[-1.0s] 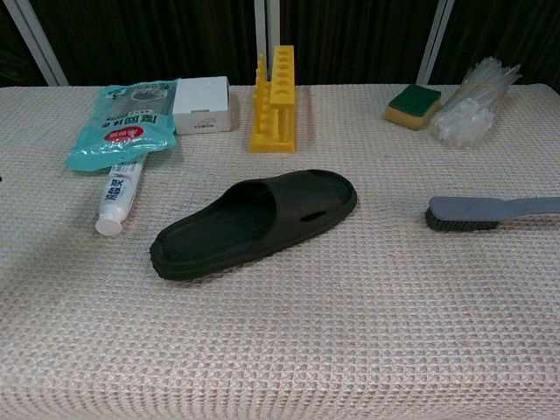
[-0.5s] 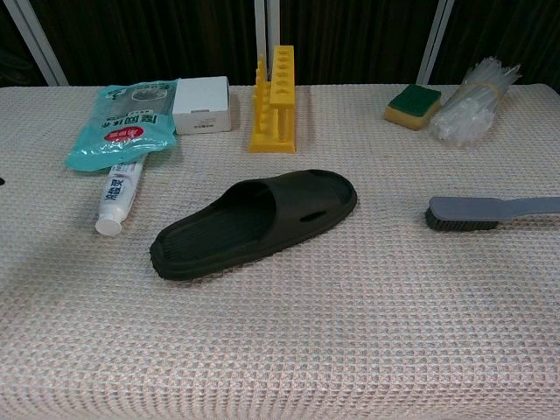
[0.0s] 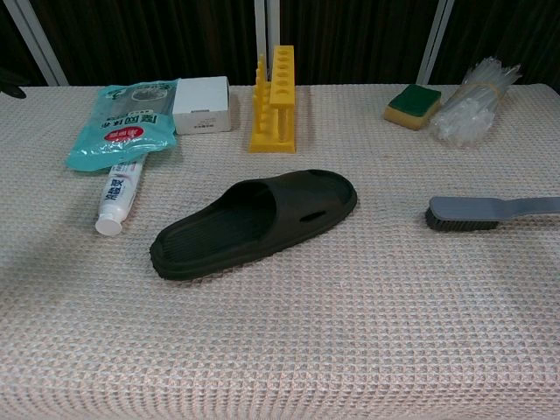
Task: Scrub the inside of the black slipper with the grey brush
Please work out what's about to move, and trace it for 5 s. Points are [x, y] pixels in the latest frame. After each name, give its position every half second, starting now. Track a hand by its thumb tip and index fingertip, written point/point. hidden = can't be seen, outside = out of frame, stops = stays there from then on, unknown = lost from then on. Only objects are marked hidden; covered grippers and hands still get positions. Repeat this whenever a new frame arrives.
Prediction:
grey brush: [501, 212] [501, 212] [501, 212] [501, 212] [501, 212] [501, 211] [497, 199] [496, 125] [454, 91] [426, 89] [404, 122]
left robot hand: [0, 192]/[25, 96] [0, 192]/[20, 97] [0, 193]/[17, 98] [0, 193]/[11, 95] [0, 194]/[11, 98] [0, 196]/[10, 101] [0, 197]/[10, 102] [3, 217]/[40, 145] [86, 240]/[128, 209] [139, 260]/[181, 246] [154, 272]/[193, 257]
right robot hand: outside [547, 224]/[510, 174] [528, 222]/[507, 186] [512, 222]/[494, 193] [503, 224]/[485, 197] [500, 224]/[485, 198] [496, 212]/[482, 185] [499, 144]/[486, 111] [456, 108]/[442, 75] [428, 104]/[413, 74] [406, 135]/[388, 107]

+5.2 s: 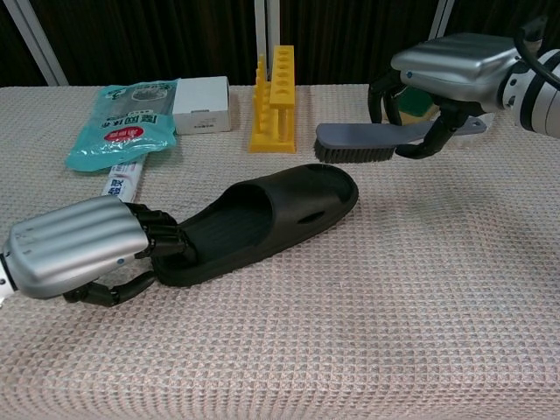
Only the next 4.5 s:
grey brush: [395, 140] [347, 173] [313, 178] [338, 167] [295, 174] [339, 128] [481, 131] [507, 167] [497, 194] [494, 201]
left robot hand: [155, 275]/[193, 260] [152, 276]/[193, 261] [150, 275]/[190, 261] [150, 275]/[189, 261] [147, 274]/[187, 260] [145, 272]/[186, 258] [116, 200]/[148, 175] outside outside outside
right robot hand: [396, 150]/[377, 124] [352, 184]/[331, 159] [318, 189]/[298, 163] [342, 178]/[323, 152] [300, 185]/[281, 159] [345, 142]/[326, 113] [486, 145]/[466, 117] [510, 179]/[489, 153] [511, 209]/[468, 152] outside

